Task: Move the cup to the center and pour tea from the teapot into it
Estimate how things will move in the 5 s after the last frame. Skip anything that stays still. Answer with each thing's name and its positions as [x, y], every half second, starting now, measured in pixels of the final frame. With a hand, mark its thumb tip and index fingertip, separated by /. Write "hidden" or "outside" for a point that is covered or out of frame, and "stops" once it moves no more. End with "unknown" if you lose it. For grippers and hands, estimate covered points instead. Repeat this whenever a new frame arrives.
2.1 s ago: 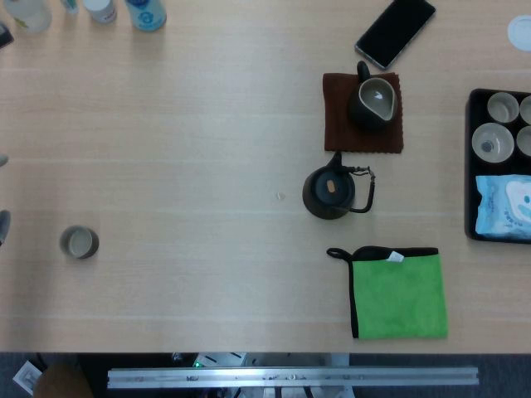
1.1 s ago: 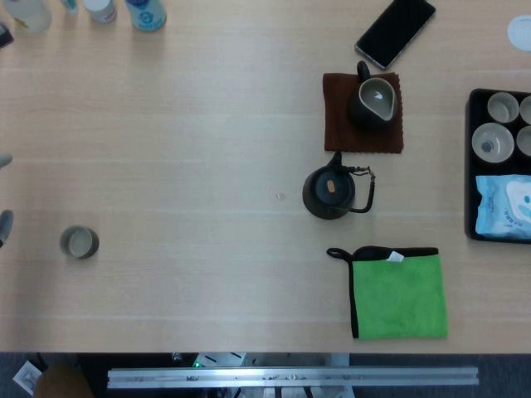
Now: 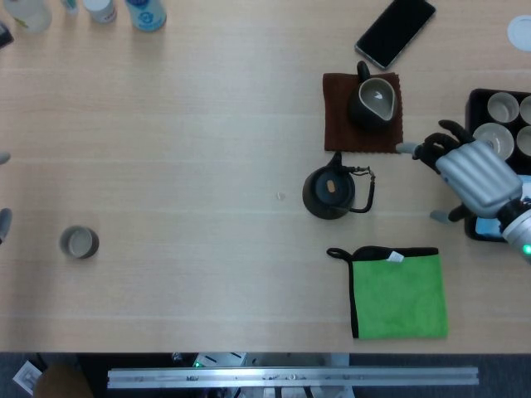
black teapot: [331, 190] [331, 190] [331, 190] [324, 192] [321, 192] [320, 192] [321, 192] [323, 191] [329, 189] stops
left robot hand: [7, 211]/[8, 156] [3, 213]/[4, 159] [4, 213]/[5, 159] [2, 213]/[1, 159] [1, 215]/[0, 160] [1, 216]/[0, 161] outside outside [0, 222]/[0, 167] stops
right robot hand: [433, 215]/[398, 148] [408, 220]/[373, 157] [396, 224]/[359, 163] [377, 217]/[340, 156] [359, 210]/[322, 148] [347, 210]/[308, 147] [344, 208]/[305, 147] [350, 205]/[313, 145] [366, 189]/[332, 125] [375, 203]/[335, 143] [371, 197]/[332, 136]

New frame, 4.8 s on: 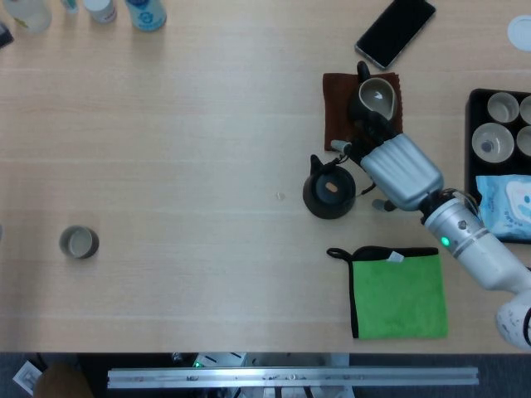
black teapot: [330, 189] [329, 187] [329, 177] [329, 177] [329, 177] [328, 182] [325, 188] [324, 192] [325, 191] [331, 189] [343, 184]
right robot hand: [374, 203]/[334, 143] [367, 187]/[329, 126] [367, 154]/[333, 88] [355, 177]/[324, 108] [365, 180]/[335, 114] [359, 194]/[331, 129] [350, 221]/[310, 158] [338, 235]/[290, 174] [325, 237]/[274, 182] [334, 251]/[279, 200] [366, 253]/[310, 201]

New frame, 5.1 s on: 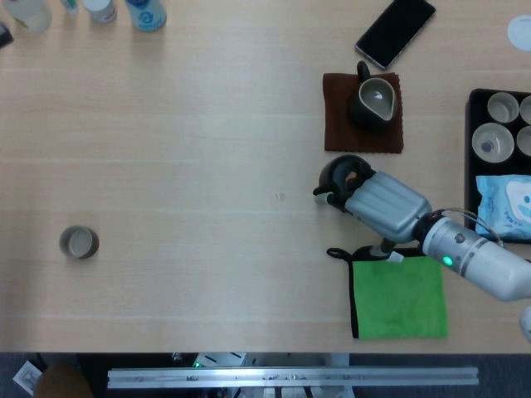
black teapot: [345, 182] [347, 182] [347, 182] [347, 182] [347, 182] [347, 184] [348, 187] [350, 193] [352, 197] [354, 200] [359, 199]
right robot hand: [373, 251]/[317, 199] [360, 256]/[304, 204] [390, 238]/[339, 184] [390, 237]/[351, 194] [393, 241]/[356, 202] [396, 247]/[360, 208] [396, 251]/[367, 216] [390, 246]/[377, 225] [374, 238]/[372, 221] [368, 228]/[358, 206] [370, 218]/[363, 194]

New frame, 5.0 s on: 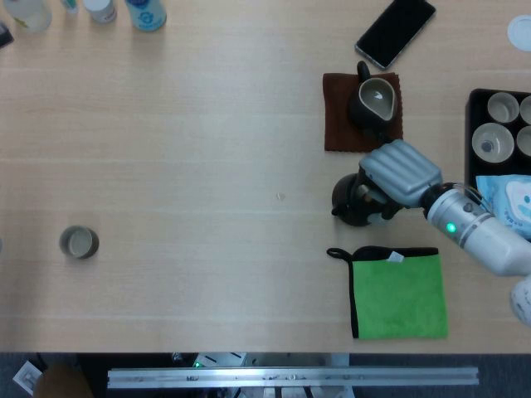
black teapot: [359, 199] [367, 191] [370, 184] [372, 184] [376, 177] [385, 169] [395, 169] [396, 174] [397, 176] stops
left robot hand: [0, 240]/[0, 186] [2, 239]/[2, 185] [2, 238]/[3, 185] [3, 237]/[4, 184] [3, 234]/[4, 180] [26, 238]/[37, 178] [59, 249]/[76, 187] [68, 259]/[85, 202] [70, 263]/[80, 211] [73, 263]/[84, 214] [74, 261]/[85, 216]
right robot hand: [370, 218]/[363, 194] [362, 208]/[373, 181] [358, 201]/[377, 173] [360, 186]/[378, 172] [362, 171]/[379, 169] [370, 164]/[387, 162] [381, 161]/[399, 158] [383, 165]/[401, 162] [384, 167]/[402, 164] stops

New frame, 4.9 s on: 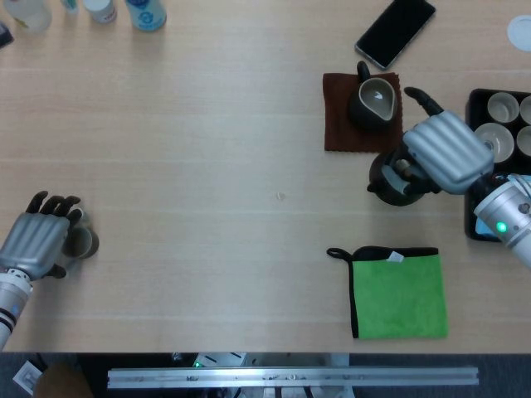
black teapot: [398, 177] [399, 180] [400, 180] [402, 178] [404, 175] [409, 174] [414, 173] [421, 172] [424, 170] [422, 168] [397, 168]
small grey teacup: [79, 242] [79, 242] [96, 235] [127, 223] [176, 213] [215, 211] [236, 205] [248, 203] [255, 196] stops
left robot hand: [75, 261]/[85, 216] [72, 260]/[84, 220] [88, 253]/[101, 212] [118, 242]/[133, 201] [165, 231]/[185, 192] [203, 227]/[225, 190] [226, 221]/[248, 185] [237, 218]/[258, 183] [243, 213]/[266, 177] [236, 204]/[267, 156] [164, 171]/[182, 107]
right robot hand: [385, 168]/[402, 166] [386, 170]/[402, 167] [386, 172]/[403, 169] [388, 172]/[405, 168] [390, 170]/[407, 167] [394, 169]/[412, 166] [400, 168]/[418, 165] [406, 167]/[424, 164] [409, 165]/[427, 163] [407, 164]/[426, 162] [380, 167]/[397, 163]

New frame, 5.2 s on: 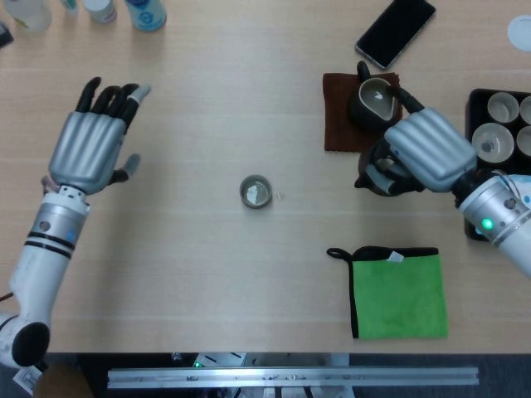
black teapot: [387, 168] [358, 167] [330, 164] [305, 161] [292, 158] [295, 154] [295, 151] [294, 152] [293, 159] [315, 167] [365, 175]
left robot hand: [135, 158]/[148, 88] [84, 174]/[80, 99] [79, 196]/[76, 123] [86, 201]/[84, 127] [90, 203]/[85, 129] [89, 204]/[84, 130] [92, 205]/[88, 130] [94, 205]/[89, 131] [95, 205]/[92, 131] [98, 206]/[97, 133] [102, 209]/[103, 135]
right robot hand: [369, 167]/[386, 164] [337, 167]/[353, 163] [304, 167]/[318, 162] [278, 166]/[290, 161] [261, 167]/[272, 162] [261, 172]/[270, 164] [261, 171]/[270, 163] [260, 170]/[270, 162] [262, 169]/[274, 163] [291, 170]/[304, 164] [347, 175]/[362, 169]

